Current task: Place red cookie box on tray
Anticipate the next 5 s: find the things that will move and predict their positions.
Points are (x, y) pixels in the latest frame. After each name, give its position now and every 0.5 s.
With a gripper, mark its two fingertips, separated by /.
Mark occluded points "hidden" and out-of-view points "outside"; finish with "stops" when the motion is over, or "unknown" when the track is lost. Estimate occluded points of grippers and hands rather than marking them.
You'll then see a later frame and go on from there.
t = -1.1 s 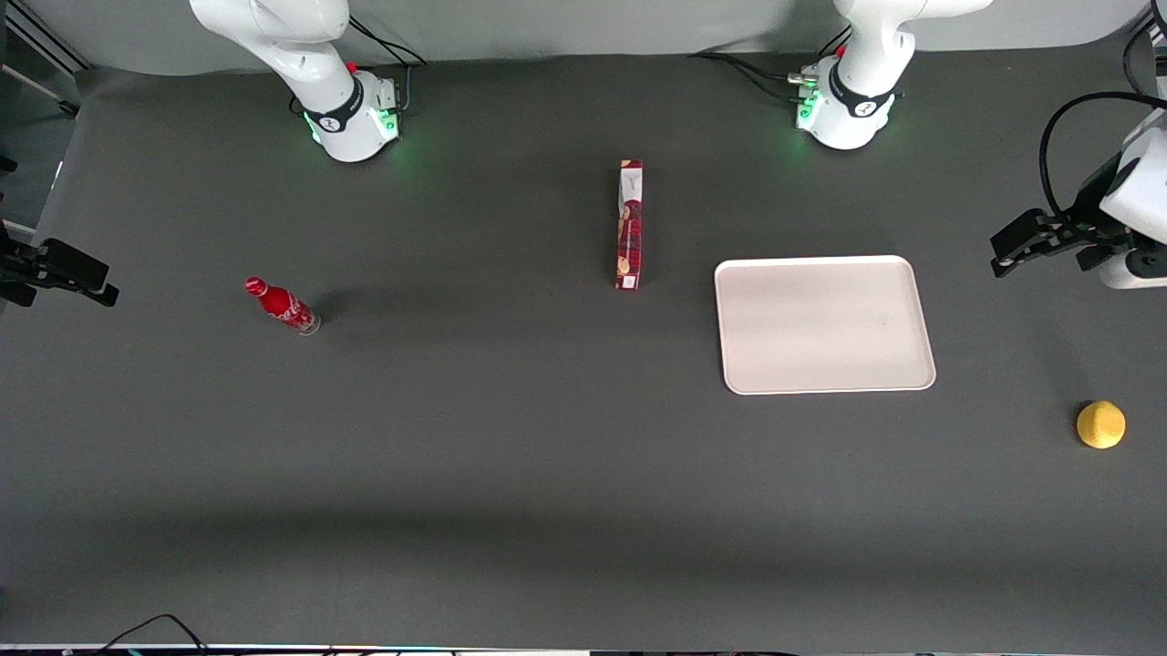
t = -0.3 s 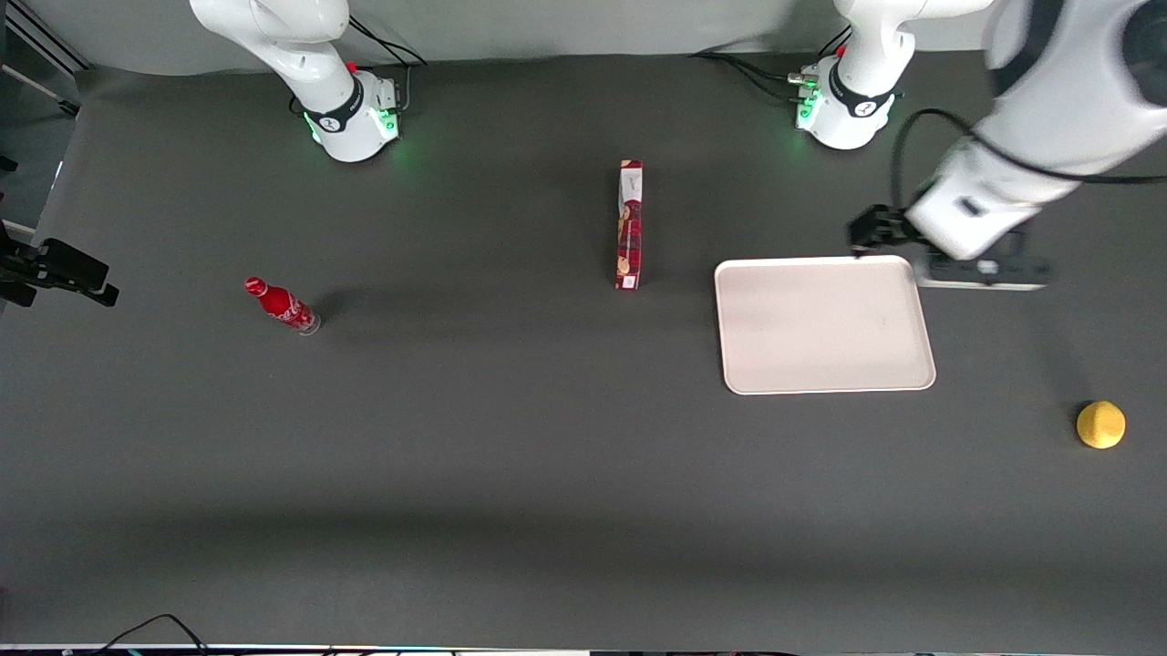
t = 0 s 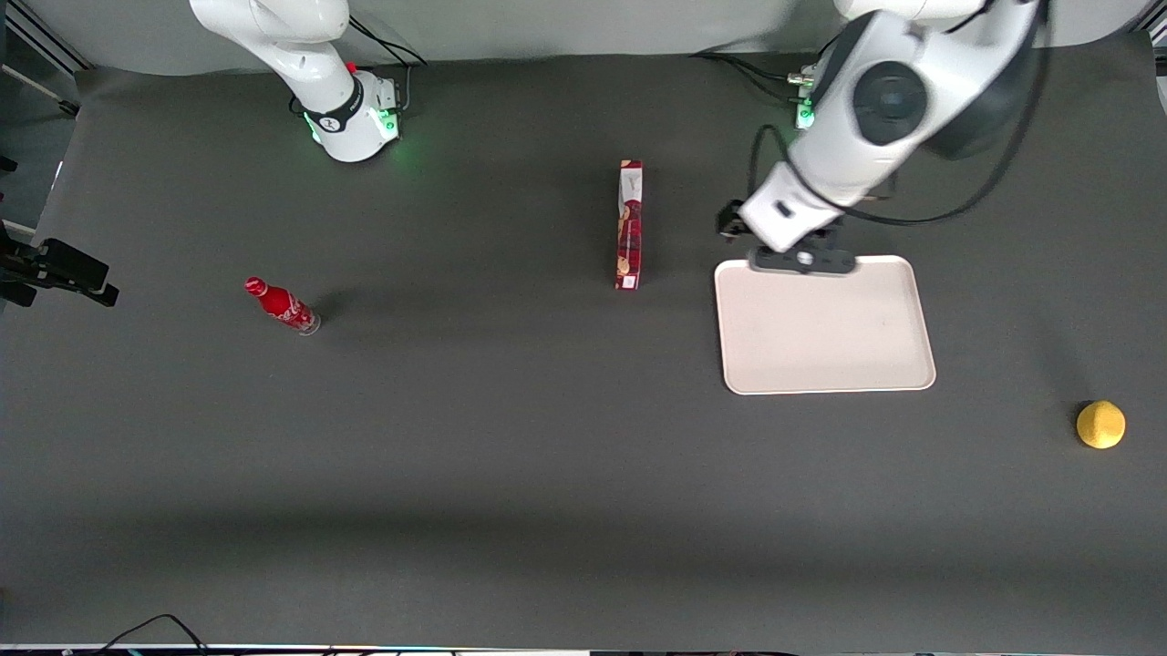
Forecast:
red cookie box: (629, 224) (629, 224) (629, 224) (629, 224) (629, 224) (629, 224) (629, 225) (629, 228) (629, 242) (702, 259) (795, 282)
gripper: (734, 238)/(794, 242) (637, 203)/(690, 205) (624, 202)/(673, 205) (614, 209)/(661, 209) (606, 205)/(652, 205) (615, 219)/(660, 218) (617, 225)/(648, 223) (628, 226)/(632, 225) (620, 246)/(623, 246) (694, 258)/(698, 257) (829, 298)/(833, 298)

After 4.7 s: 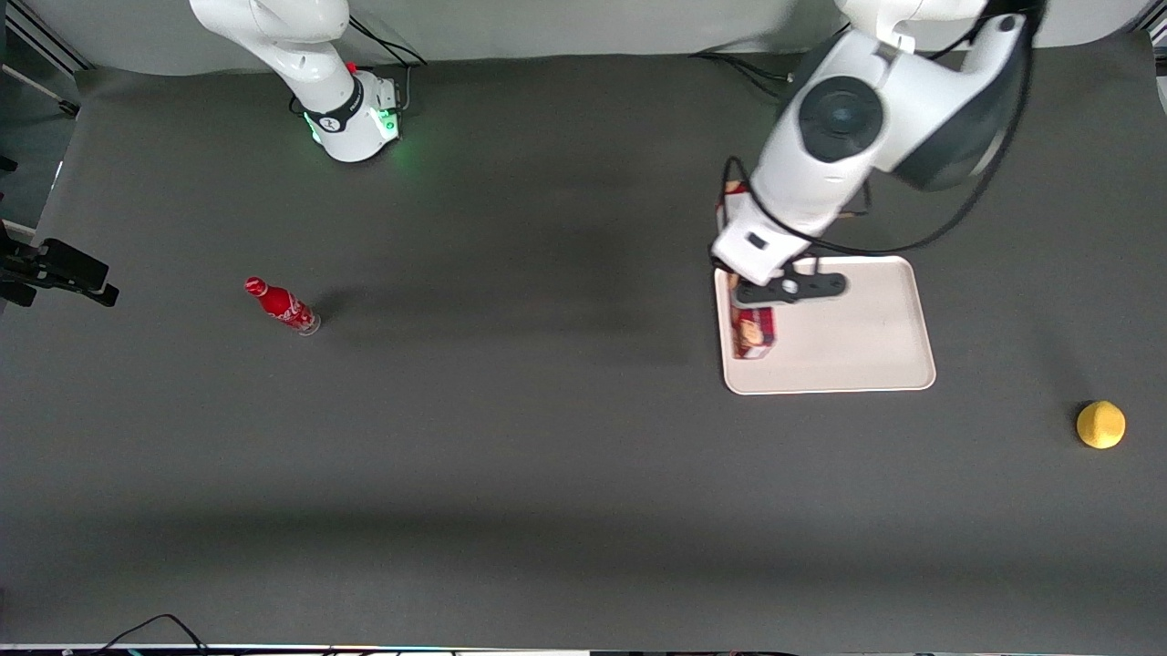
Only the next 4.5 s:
red cookie box: (748, 270) (828, 291) (908, 313) (944, 322) (926, 317) (908, 312) stops
gripper: (745, 274)/(748, 274) (903, 314)/(906, 313) (969, 338)/(973, 337) (936, 323)/(938, 323) (914, 314)/(916, 314) (905, 313)/(910, 312) (899, 317)/(942, 312) (942, 320)/(1001, 314) (973, 251)/(1048, 244) (994, 233)/(1074, 232)

